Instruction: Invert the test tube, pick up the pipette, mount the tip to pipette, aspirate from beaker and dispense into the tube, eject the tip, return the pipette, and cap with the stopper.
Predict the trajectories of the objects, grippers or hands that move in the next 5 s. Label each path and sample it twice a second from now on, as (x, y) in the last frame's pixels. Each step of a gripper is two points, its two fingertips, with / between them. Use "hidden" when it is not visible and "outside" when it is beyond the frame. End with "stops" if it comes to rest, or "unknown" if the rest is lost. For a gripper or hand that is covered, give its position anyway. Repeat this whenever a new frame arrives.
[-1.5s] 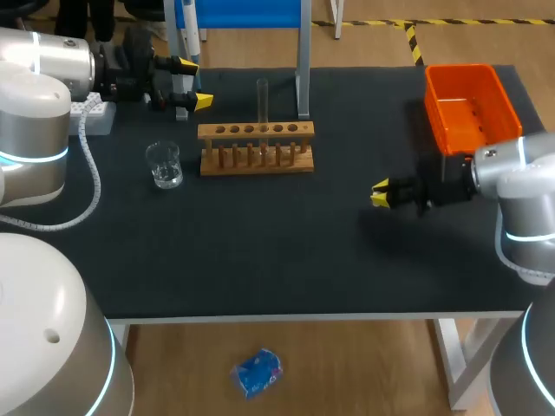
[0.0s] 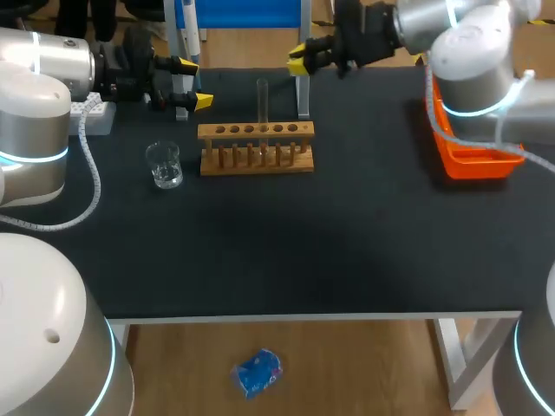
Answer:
small white stopper: (294, 62) (267, 62) (258, 64) (260, 67) (262, 68) (261, 66) (262, 71) (263, 75) (264, 79) stops
robot's right gripper: (284, 66)/(285, 60) (256, 66)/(257, 60) (248, 69)/(249, 63) (254, 71)/(254, 66) (254, 75)/(254, 69) (254, 69)/(255, 63) (255, 75)/(256, 69) (255, 79)/(256, 74) (256, 85)/(256, 79) (256, 87)/(257, 71) (260, 80)/(263, 50)

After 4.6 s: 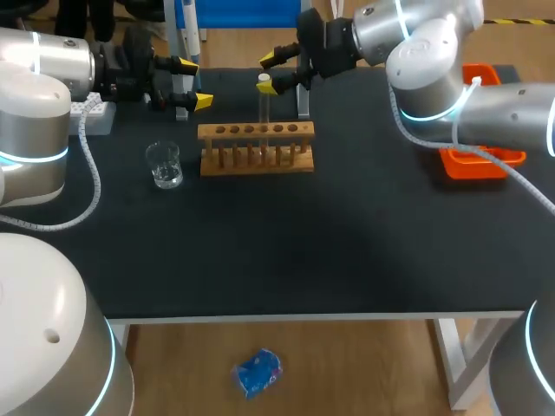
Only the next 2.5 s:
robot's right gripper: (256, 87)/(258, 67) (262, 77)/(264, 47) (263, 69)/(264, 51) (260, 61)/(260, 61) (254, 66)/(254, 66) (254, 71)/(254, 71)

